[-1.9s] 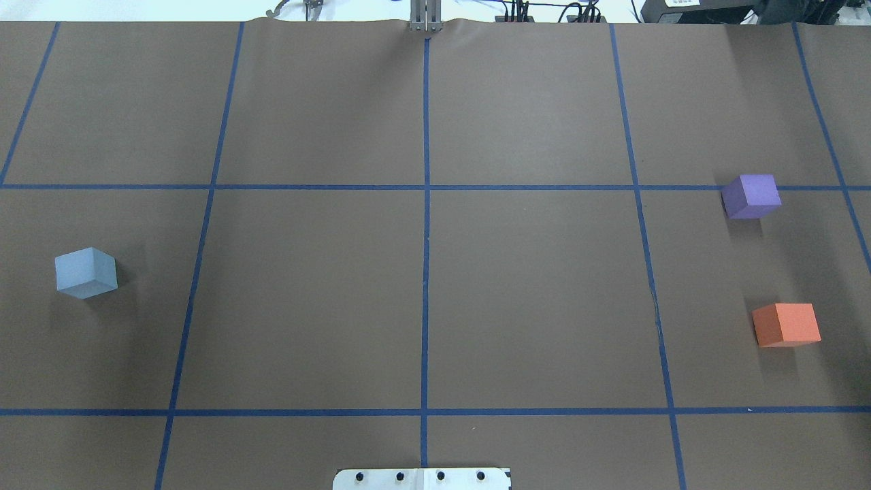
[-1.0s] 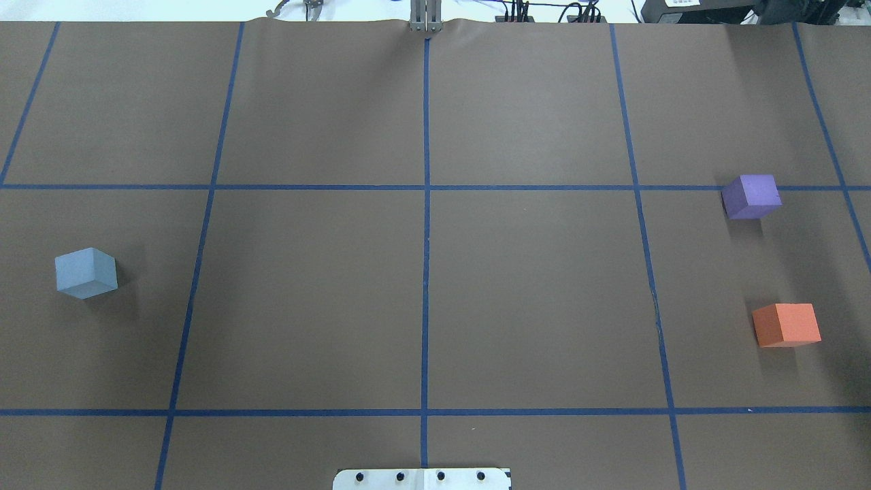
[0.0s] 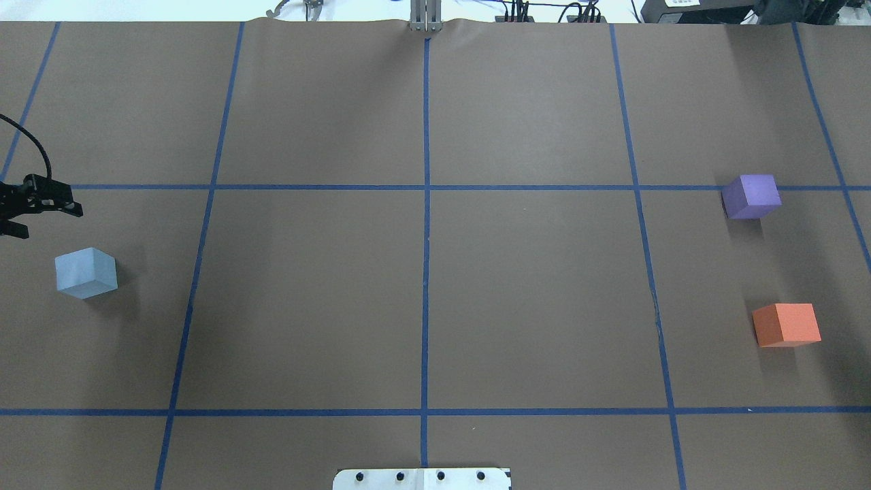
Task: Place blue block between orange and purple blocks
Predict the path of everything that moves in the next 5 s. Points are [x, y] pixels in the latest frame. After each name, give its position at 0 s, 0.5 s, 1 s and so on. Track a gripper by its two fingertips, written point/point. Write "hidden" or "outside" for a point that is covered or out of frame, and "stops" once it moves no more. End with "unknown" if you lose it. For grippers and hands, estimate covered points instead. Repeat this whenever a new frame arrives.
light blue block: [86, 272] [86, 272] [86, 272] [86, 272] [89, 271] [142, 245] [223, 229] [307, 235] [390, 241] [430, 246] [430, 250]
robot's left gripper: [27, 231]/[78, 211] [49, 261]/[101, 244] [51, 277]/[104, 262] [56, 285]/[109, 271] [71, 282]/[108, 272] [105, 259]/[138, 251] [243, 232]/[277, 226] [364, 240]/[398, 238] [410, 234]/[442, 233] [413, 251]/[444, 251] [403, 245]/[453, 244]

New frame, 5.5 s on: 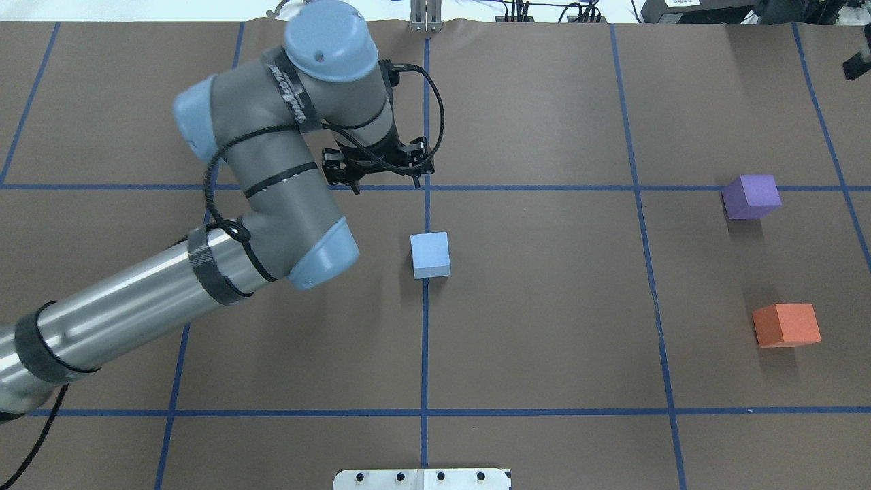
light blue block: [430, 255] [430, 255] [430, 255] [430, 255] [430, 255] [430, 255] [430, 255] [430, 253] [432, 247] [490, 224] [613, 208]
robot's left gripper: [359, 190]/[413, 185] [211, 175]/[266, 179] [94, 162]/[151, 173] [71, 157]/[129, 170] [68, 155]/[126, 168] [67, 156]/[125, 169] [67, 158]/[125, 170] [69, 159]/[126, 171] [69, 157]/[127, 169] [48, 145]/[106, 161] outside/[48, 159]
robot's right gripper: [847, 75]/outside [615, 119]/[689, 124] [482, 177]/[546, 175] [426, 216]/[481, 211] [404, 229]/[456, 219] [403, 242]/[453, 232] [407, 254]/[456, 243] [410, 258]/[453, 250] [411, 259]/[443, 255] [456, 228]/[492, 225] [589, 198]/[625, 194]

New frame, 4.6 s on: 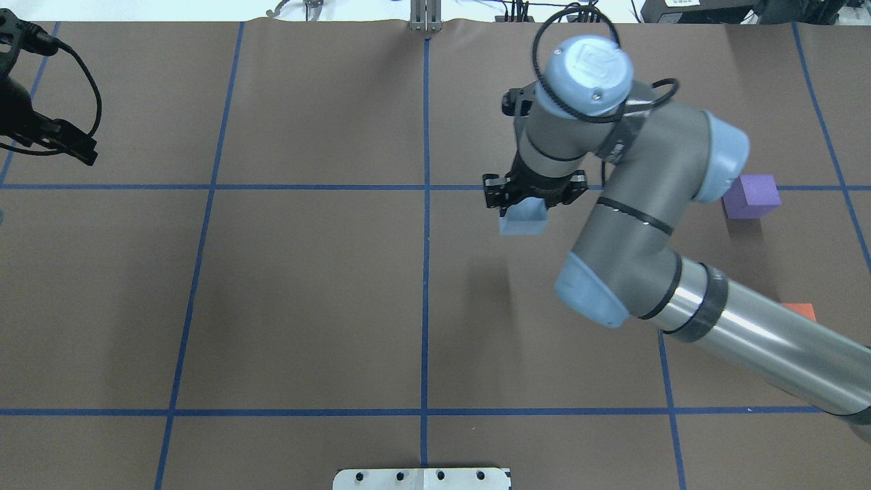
light blue block: [523, 214] [651, 205] [736, 214] [766, 232] [776, 255] [768, 263] stops
robot's left gripper: [33, 141]/[91, 159] outside/[37, 163] outside/[19, 174] outside/[19, 175] outside/[19, 175] outside/[19, 174] outside/[19, 175] outside/[19, 175] outside/[18, 174] outside outside
robot's right gripper: [495, 215]/[530, 213] [626, 201]/[662, 197] [721, 214]/[755, 212] [750, 231]/[784, 230] [760, 253]/[794, 253] [748, 262]/[781, 261] [749, 264]/[782, 263] [743, 260]/[794, 259] [758, 242]/[812, 241] [870, 211]/outside outside

